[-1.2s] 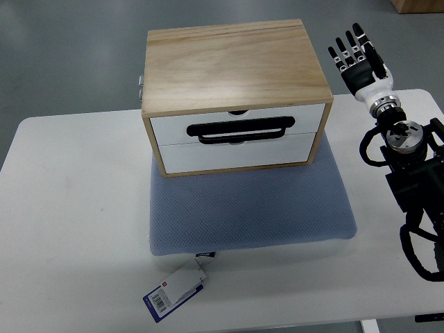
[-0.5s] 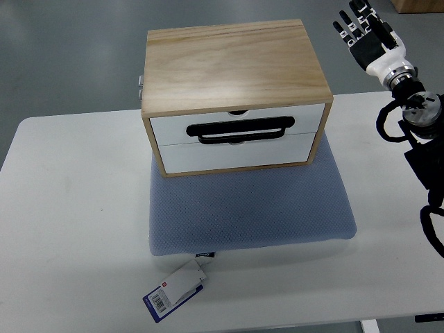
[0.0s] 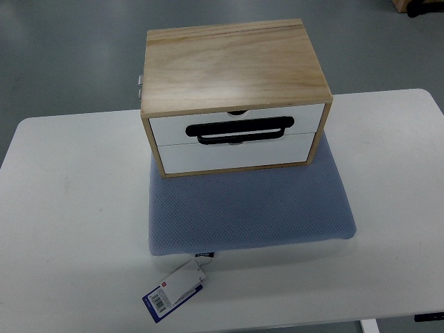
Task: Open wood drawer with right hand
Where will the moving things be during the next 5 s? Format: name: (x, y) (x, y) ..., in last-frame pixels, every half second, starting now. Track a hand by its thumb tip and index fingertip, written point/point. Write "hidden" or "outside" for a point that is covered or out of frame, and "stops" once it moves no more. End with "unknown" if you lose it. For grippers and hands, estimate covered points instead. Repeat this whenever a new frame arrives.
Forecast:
white-front wooden drawer with black handle: (238, 125) (238, 125) (238, 125) (238, 125) (238, 125) (238, 125) (238, 128) (239, 131) (239, 136) (240, 141) (241, 147)
right robot hand: outside (214, 86)/(187, 36) (185, 158)/(161, 112) (222, 167)/(197, 127) (241, 170)/(217, 128) (250, 173)/(225, 135) (252, 179)/(227, 141) (254, 185)/(228, 147) (249, 196)/(222, 157) (241, 206)/(213, 169) (238, 221)/(207, 185)

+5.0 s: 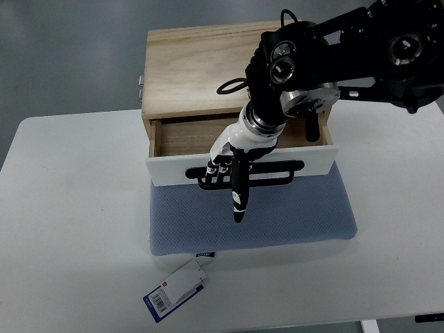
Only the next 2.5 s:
right robot hand: (238, 221)/(207, 185) (245, 231)/(210, 195) (247, 225)/(212, 186) outside outside outside

